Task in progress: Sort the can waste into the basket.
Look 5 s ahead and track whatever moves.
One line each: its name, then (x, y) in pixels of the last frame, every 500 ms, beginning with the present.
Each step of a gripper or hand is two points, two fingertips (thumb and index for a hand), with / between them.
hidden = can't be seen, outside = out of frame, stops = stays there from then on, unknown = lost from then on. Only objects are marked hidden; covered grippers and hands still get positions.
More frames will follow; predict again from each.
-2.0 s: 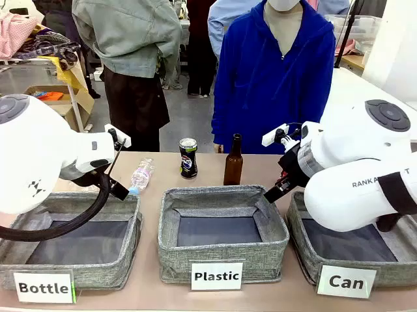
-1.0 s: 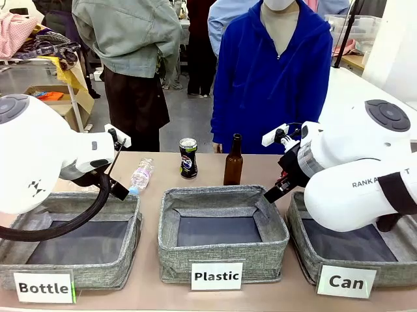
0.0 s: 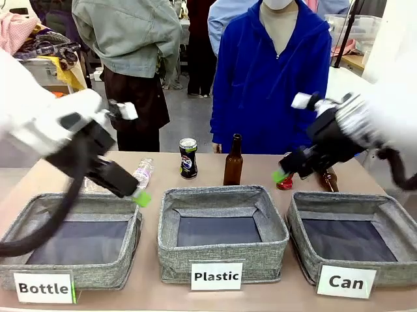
brown glass bottle: (326, 174) (326, 174) (326, 174) (326, 174) (326, 174) (326, 174) (328, 173) (320, 167) (266, 148) (213, 129) (169, 135)
hand on the left: (220, 151)/(217, 155) (220, 151)/(217, 155) (220, 151)/(217, 155) (220, 152)/(217, 155) (220, 152)/(217, 155) (220, 151)/(216, 155) (228, 148)/(225, 153) (241, 139)/(239, 147) (210, 126)/(210, 135) (179, 112)/(180, 123) (162, 105)/(163, 116)
hand on the right: outside outside outside outside outside (293, 147)/(298, 152) (319, 159)/(335, 169) (323, 151)/(333, 168) (292, 133)/(293, 149) (260, 116)/(254, 130) (240, 106)/(229, 119)
robot's left gripper: (147, 202)/(127, 192) (10, 160)/(26, 181) (11, 118)/(22, 154) (34, 104)/(42, 141) (36, 112)/(40, 146) (131, 129)/(123, 139) (181, 136)/(179, 135) (169, 133)/(165, 131) (157, 150)/(144, 142) (157, 150)/(146, 142) (21, 81)/(8, 78)
robot's right gripper: (299, 177)/(274, 179) (382, 167)/(392, 140) (416, 188)/outside (415, 192)/outside stops

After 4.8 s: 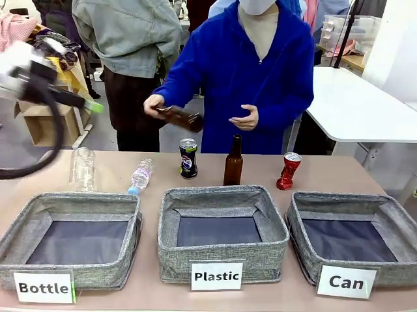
brown glass bottle: (180, 118) (152, 161) (123, 204) (100, 238) (100, 238) (99, 237) (99, 237) (99, 237) (100, 238) stops
brown glass bottle: (233, 164) (233, 164) (233, 164) (233, 164) (233, 164) (233, 164) (233, 164) (233, 164) (234, 164) (235, 163) (241, 150)
hand on the left: (161, 104)/(162, 116) (164, 107)/(165, 117) (168, 109)/(167, 118) (171, 111)/(169, 119) outside outside outside outside outside outside (210, 151)/(207, 155)
hand on the right: (242, 106)/(230, 119) (238, 107)/(227, 120) (234, 108)/(224, 120) (230, 108)/(221, 120) (225, 108)/(218, 118) (220, 107)/(215, 115) (227, 108)/(223, 115) (242, 115)/(238, 123) (246, 130)/(240, 141) (241, 148)/(235, 163) (244, 146)/(237, 161)
robot's left gripper: (93, 106)/(82, 100) outside outside outside (114, 111)/(100, 112) (174, 132)/(161, 127) (173, 156)/(170, 147) (174, 164)/(174, 152) (182, 167)/(179, 154) (189, 167)/(186, 154) (198, 160)/(197, 158)

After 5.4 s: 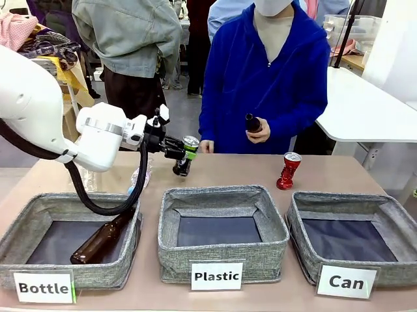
black Pepsi can: (186, 157) (150, 133) (114, 131) (77, 130) (55, 129) hidden hidden hidden (212, 148) (312, 206) (357, 221)
brown glass bottle: (253, 124) (239, 120) (190, 141) (140, 162) (104, 187) (86, 219) (76, 237) stops
hand on the left: (211, 151)/(207, 155) (232, 109)/(233, 123) (192, 123)/(195, 135) (152, 138)/(157, 147) (121, 151)/(124, 161) (104, 164)/(100, 180) (136, 155)/(131, 168) (201, 129)/(199, 135) outside outside outside
hand on the right: (254, 119)/(247, 133) (246, 116)/(238, 129) (239, 113)/(231, 125) (233, 110)/(224, 121) (229, 109)/(220, 119) (228, 110)/(219, 120) (225, 110)/(218, 119) (220, 108)/(214, 114) (214, 107)/(211, 112) (216, 107)/(212, 112) (227, 109)/(224, 113)
robot's left gripper: (196, 155)/(196, 154) (170, 134)/(170, 133) (115, 159)/(115, 159) (109, 163)/(109, 163) outside outside outside (105, 129)/(105, 129) (274, 159)/(274, 159) (365, 232)/(365, 232) (382, 236)/(382, 236)
robot's right gripper: (416, 192)/outside (416, 192)/outside (416, 192)/outside (416, 192)/outside (416, 192)/outside (416, 192)/outside (416, 192)/outside outside outside outside outside

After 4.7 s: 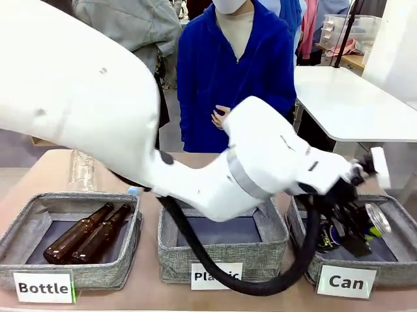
black Pepsi can: (352, 229) (359, 215) (367, 216) (365, 232) (334, 242) stops
large clear plastic bottle: (83, 171) (83, 171) (83, 171) (83, 171) (88, 166) (120, 139) (195, 192) (225, 223) (221, 225) (217, 226) (217, 226)
hand on the left: outside outside outside outside (98, 162)/(70, 157) outside (191, 162)/(167, 170) (212, 195)/(199, 213) outside outside outside
hand on the right: (216, 107)/(213, 112) (234, 110)/(231, 114) (234, 112)/(230, 116) (219, 114)/(214, 118) (207, 115)/(203, 120) outside (228, 116)/(223, 121) (238, 123)/(234, 128) (241, 120)/(237, 125) (244, 117)/(240, 122) (237, 114)/(233, 119)
robot's left gripper: (374, 244)/(374, 244) (383, 227)/(383, 227) (386, 233)/(382, 212) (382, 230)/(378, 205) (378, 213)/(372, 184) (353, 191)/(345, 171) (356, 167)/(362, 150) (391, 222)/(398, 200) (393, 193)/(388, 170) (379, 176)/(370, 154) (235, 113)/(235, 113)
robot's right gripper: outside outside outside outside outside outside outside outside outside outside (408, 185)/(416, 150)

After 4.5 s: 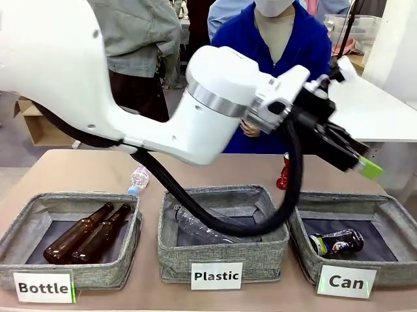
small plastic bottle with blue cap: (141, 176) (141, 176) (141, 176) (141, 176) (141, 176) (147, 175) (176, 169) (203, 169) (218, 194) (228, 209) (228, 209)
hand on the left: outside outside outside (195, 154)/(190, 157) (175, 159)/(163, 160) (163, 160)/(146, 162) (178, 149)/(166, 161) (191, 139)/(186, 158) (200, 138)/(200, 147) (202, 146)/(200, 151) (197, 152)/(193, 156)
hand on the right: (244, 117)/(240, 122) (237, 114)/(233, 119) (230, 112)/(227, 116) (226, 110)/(223, 115) (234, 111)/(231, 116) (241, 113)/(237, 117) (242, 114)/(239, 118) (243, 115)/(240, 119) (241, 115)/(238, 119) (235, 113)/(232, 118) (223, 110)/(220, 115)
robot's left gripper: (379, 176)/(370, 154) (235, 113)/(235, 113) (109, 110)/(107, 125) (29, 126)/(32, 147) stops
robot's right gripper: outside (408, 185)/(416, 150) (331, 170)/(338, 134) (330, 157)/(329, 126) (329, 156)/(328, 125) (329, 156)/(328, 125) (340, 145)/(333, 133) (343, 142)/(332, 148) (338, 149)/(330, 155) (320, 159)/(316, 170) (302, 171)/(301, 184)

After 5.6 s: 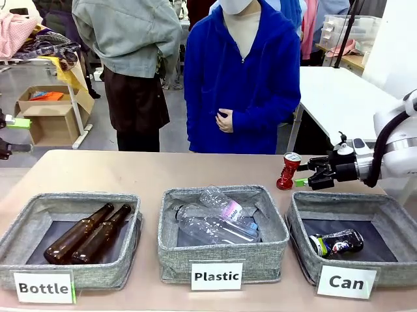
crushed red can: (289, 171) (289, 171) (289, 171) (292, 166) (316, 148) (339, 149) (355, 166) (371, 184) (335, 212) (329, 224) (330, 225)
hand on the right: (219, 110)/(217, 114) (228, 111)/(225, 115) (239, 111)/(235, 116) (244, 111)/(241, 116) (244, 111)/(240, 115) stops
robot's right gripper: (296, 170)/(295, 183) (288, 165)/(286, 177) (280, 166)/(279, 171) (280, 166)/(280, 167) (295, 137)/(295, 138) (338, 170)/(338, 170) (353, 196)/(354, 198) (348, 189)/(352, 197) (349, 185)/(357, 201) (343, 169)/(345, 180) (306, 162)/(302, 146)

